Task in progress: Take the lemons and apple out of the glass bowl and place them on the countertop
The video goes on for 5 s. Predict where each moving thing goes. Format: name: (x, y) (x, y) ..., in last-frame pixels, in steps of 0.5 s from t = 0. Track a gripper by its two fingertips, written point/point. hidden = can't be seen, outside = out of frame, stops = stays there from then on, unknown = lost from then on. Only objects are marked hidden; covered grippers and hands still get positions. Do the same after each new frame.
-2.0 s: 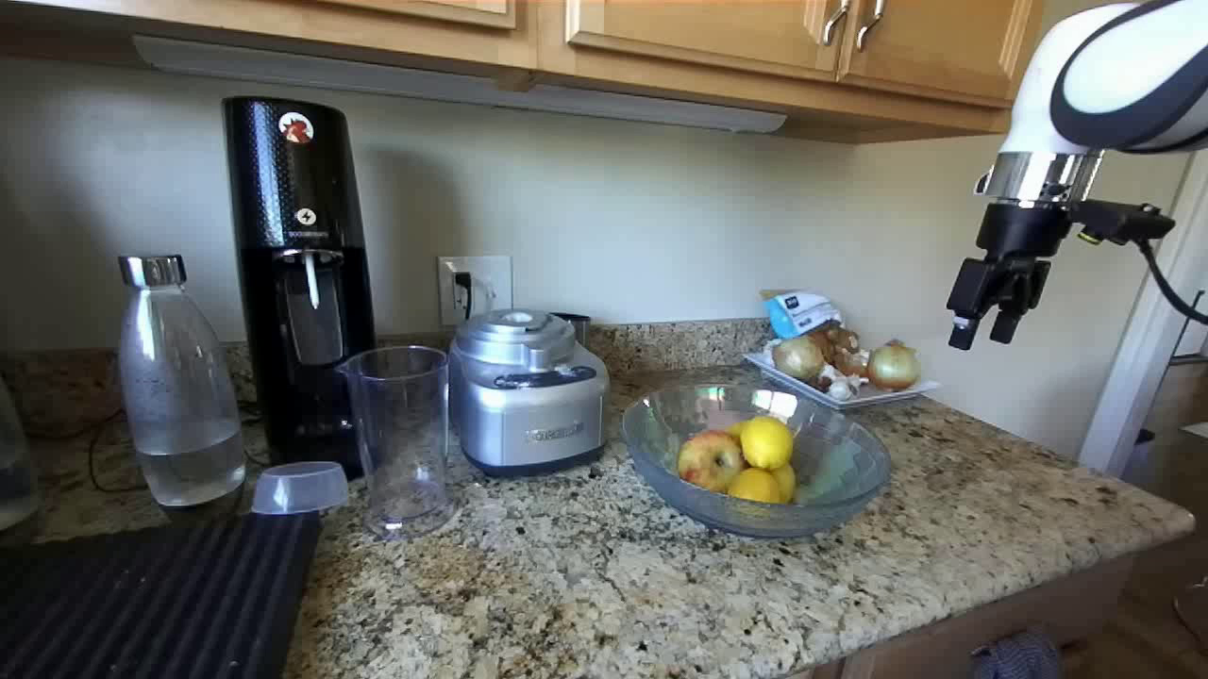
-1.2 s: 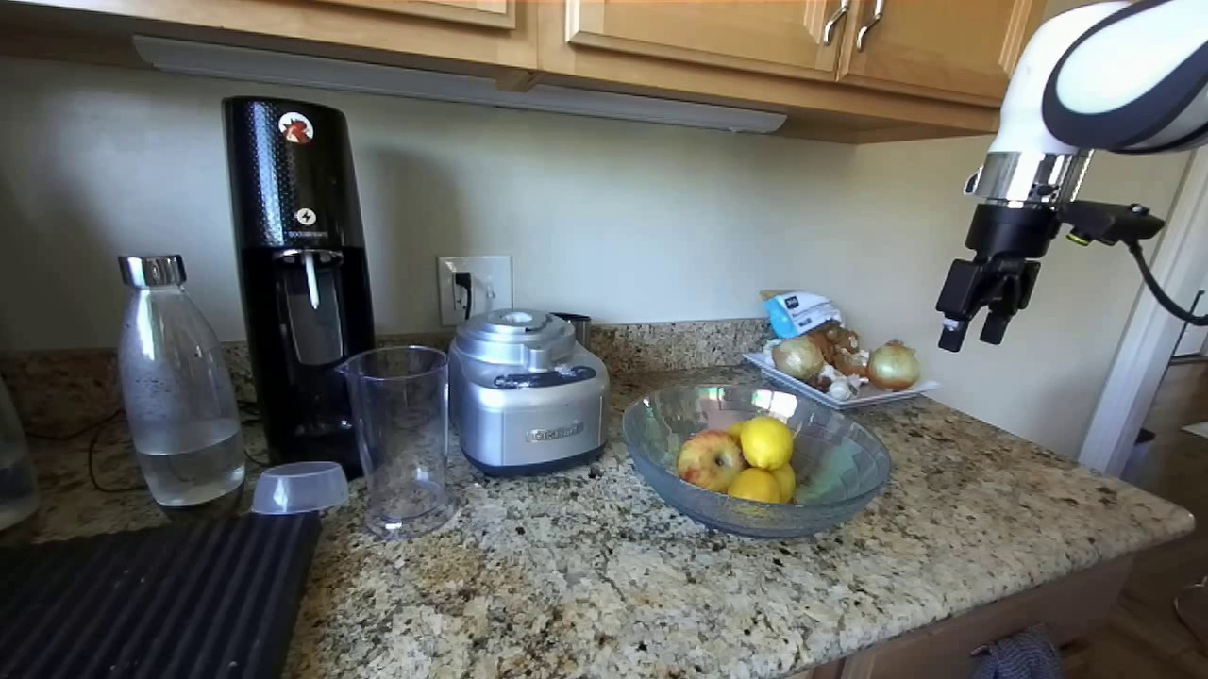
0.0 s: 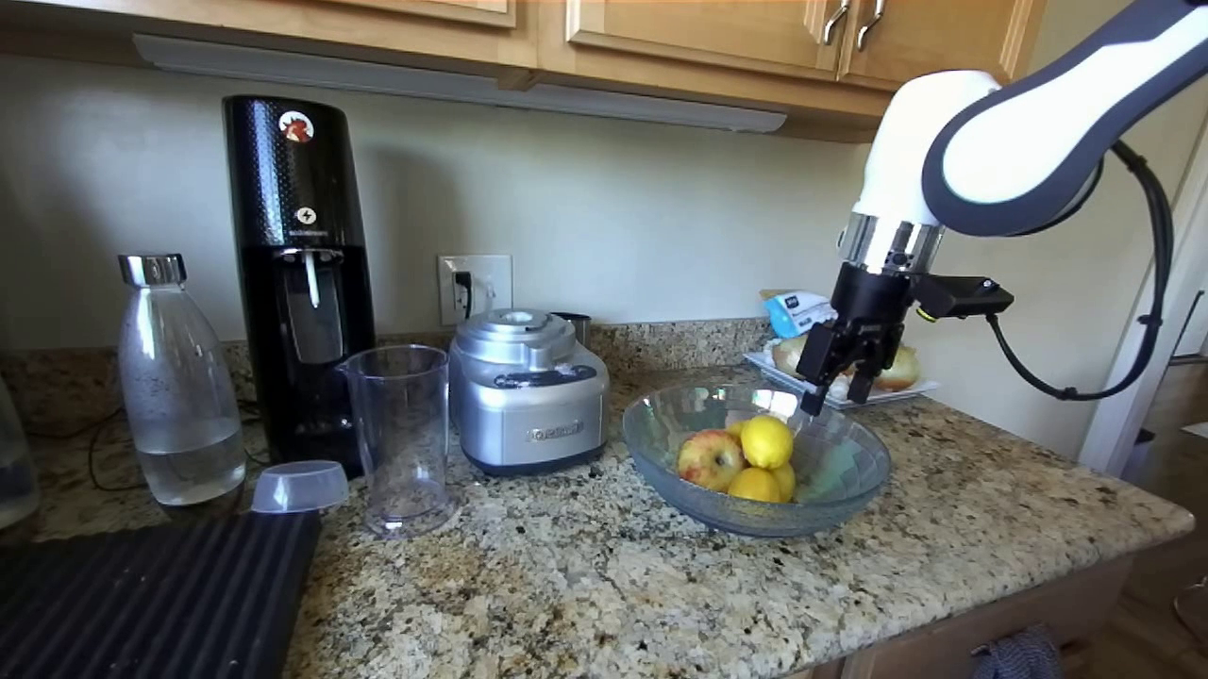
yellow lemon: (764, 443) (764, 443) (764, 443) (765, 443) (766, 443) (764, 440) (792, 398) (830, 358) (885, 357) (899, 397) (902, 422)
gripper: (853, 401)/(811, 412) (850, 407)/(804, 416) (823, 425)/(768, 428) (809, 438)/(748, 432) (795, 457)/(735, 446) (778, 456)/(738, 448) (780, 419)/(743, 410) (842, 370)/(809, 365) (906, 352)/(877, 356) (922, 395)/(892, 401) (914, 441)/(883, 446)

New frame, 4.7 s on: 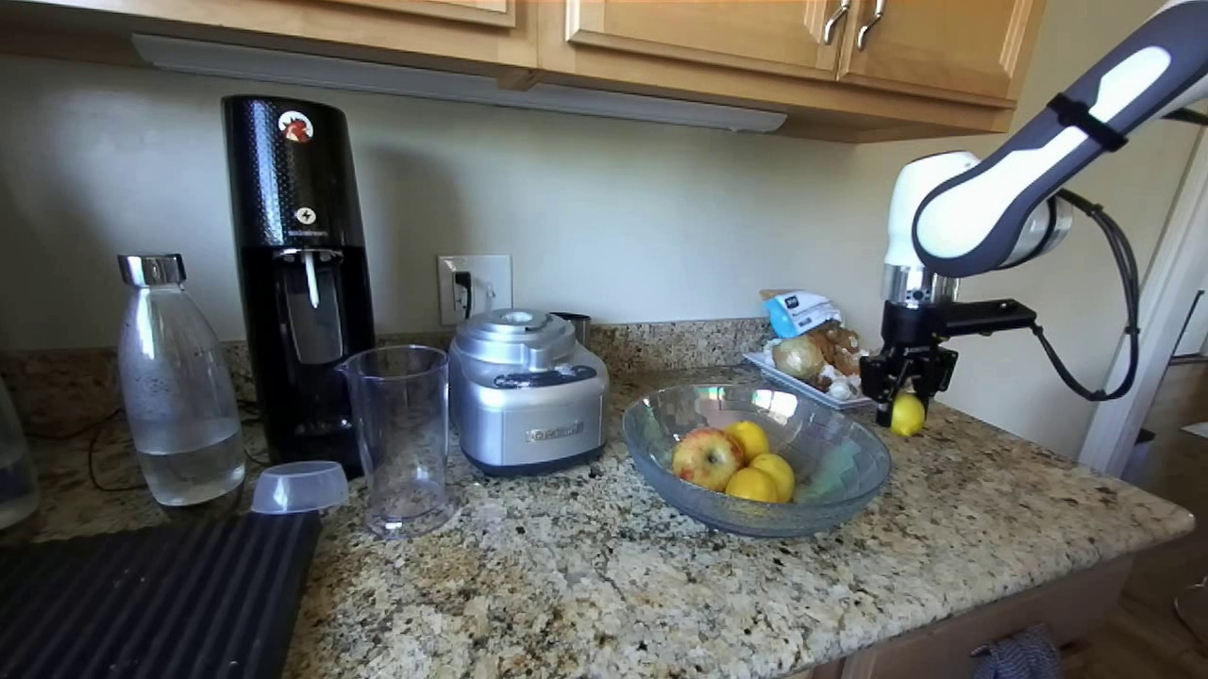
yellow lemon: (906, 415) (899, 429) (888, 439) stops
gripper: (916, 420)/(886, 426) (917, 447)/(882, 453) (926, 414)/(876, 423) (921, 362)/(871, 373) (871, 375)/(826, 392) (815, 431)/(763, 450) (801, 447)/(745, 464) (787, 456)/(716, 459) (795, 467)/(719, 464) (803, 511)/(726, 509) (772, 515)/(714, 510)

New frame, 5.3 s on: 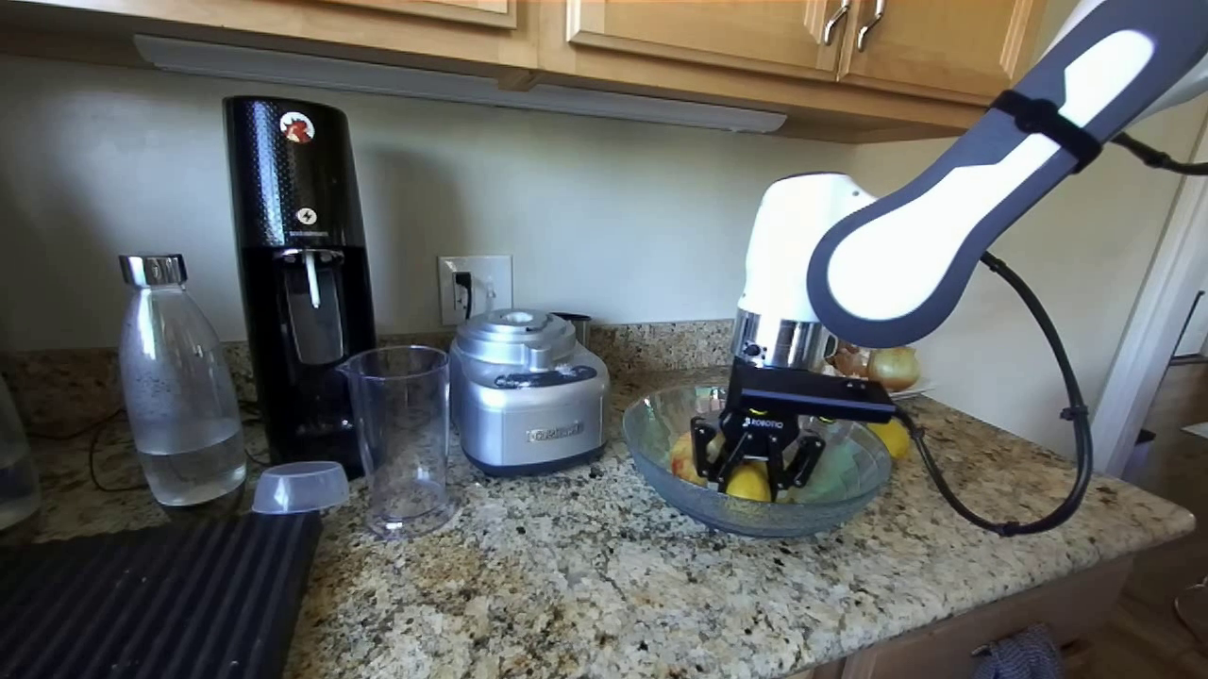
yellow lemon: (748, 490) (758, 457) (803, 367) (850, 336) (881, 368) (887, 385) (884, 402) (878, 429) (868, 445) hidden hidden
gripper: (761, 514)/(718, 510) (768, 482)/(726, 478) (815, 383)/(774, 377) (866, 353)/(827, 348) (897, 389)/(858, 382) (902, 401)/(863, 394) (900, 422)/(860, 415) (895, 449)/(857, 441) (880, 470)/(844, 459) (890, 456)/(828, 439) (877, 396)/(811, 381)

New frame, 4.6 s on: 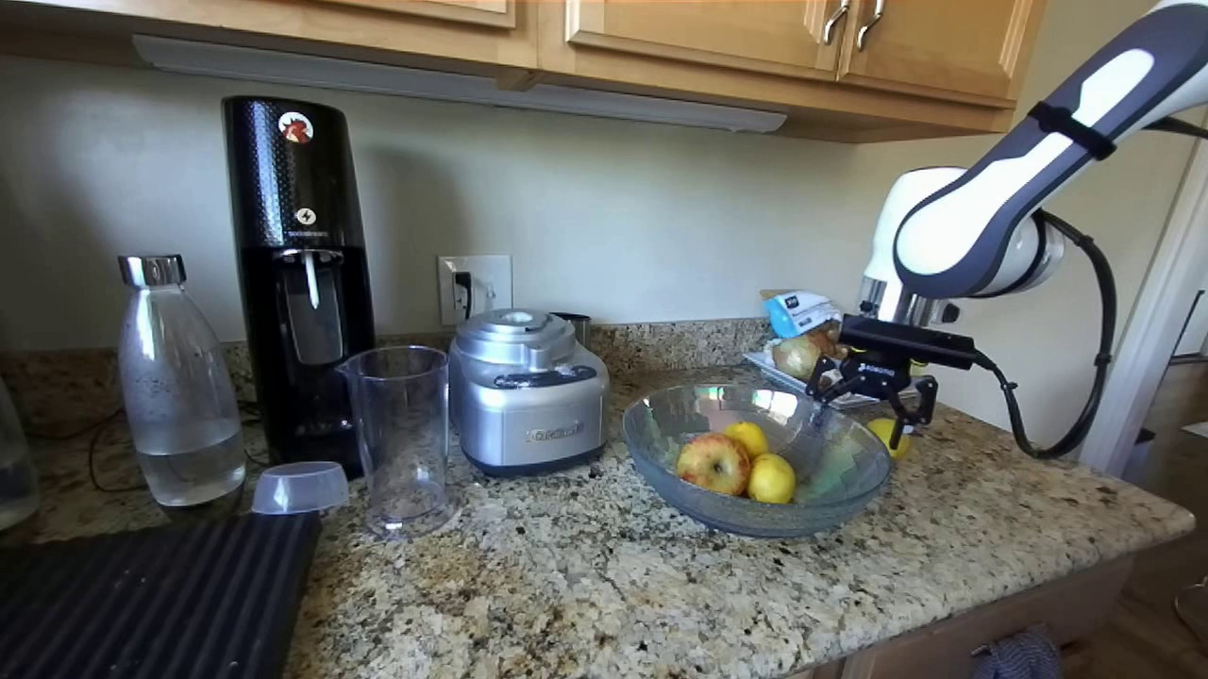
gripper: (890, 447)/(824, 429) (873, 382)/(807, 368) (826, 351)/(761, 340) (783, 366)/(721, 360) (741, 405)/(676, 400) (745, 407)/(678, 404) (765, 413)/(698, 408) (781, 433)/(714, 428) (786, 448)/(719, 441) (773, 453)/(708, 443) (762, 458)/(717, 450)

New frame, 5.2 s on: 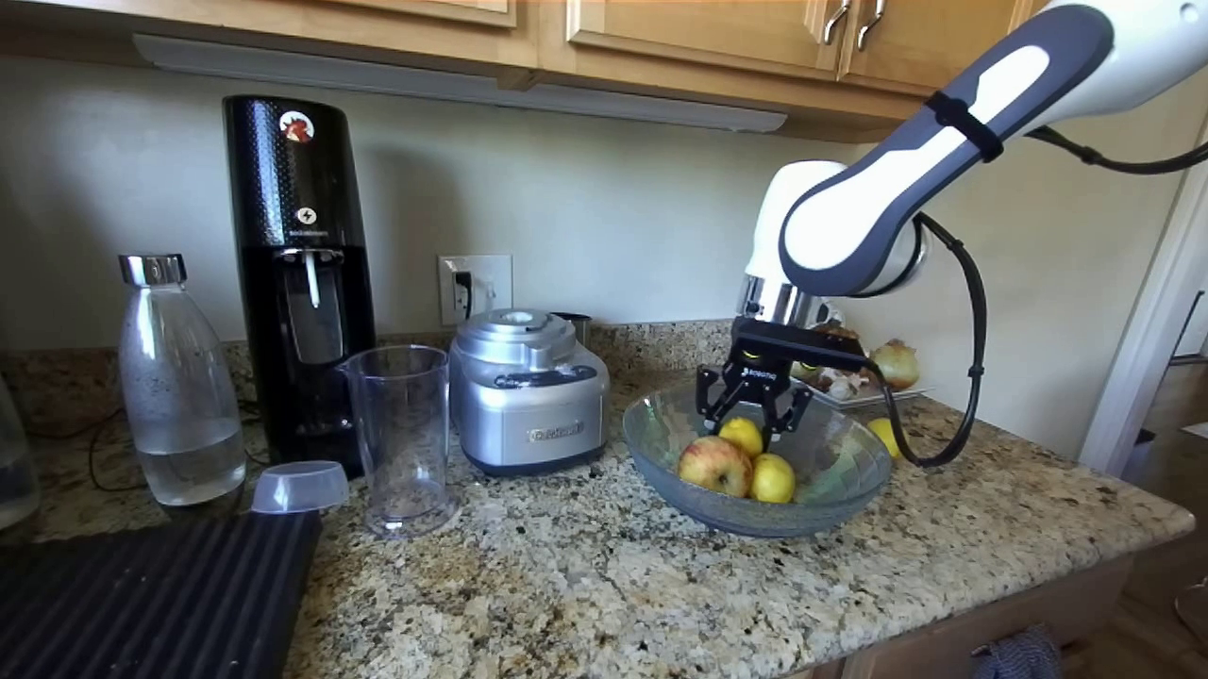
yellow lemon: (740, 439) (763, 388) (802, 332) (809, 327) (832, 339) (860, 354) (887, 368) (892, 386) (895, 400) (897, 411) (901, 419)
gripper: (758, 456)/(714, 447) (780, 409)/(735, 401) (823, 342)/(778, 335) (829, 341)/(784, 335) (842, 338)/(798, 333) (888, 339)/(846, 336) (911, 372)/(870, 369) (911, 394)/(871, 389) (912, 408)/(873, 403) (917, 408)/(863, 402) (919, 393)/(861, 388)

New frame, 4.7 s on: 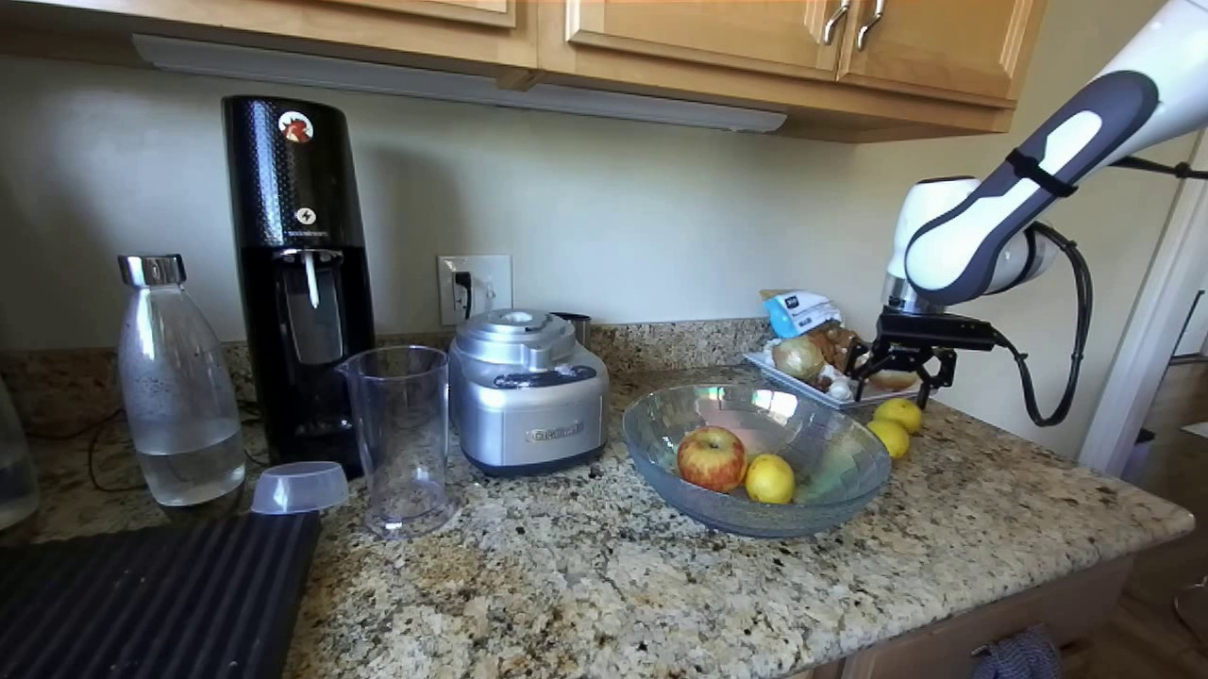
gripper: (919, 405)/(861, 399) (916, 370)/(858, 366) (895, 324)/(836, 320) (849, 321)/(794, 323) (828, 351)/(784, 362) (821, 359)/(780, 373) (801, 377)/(768, 393) (791, 411)/(776, 434) (782, 450)/(775, 478) (775, 458)/(772, 487) (769, 451)/(771, 484)

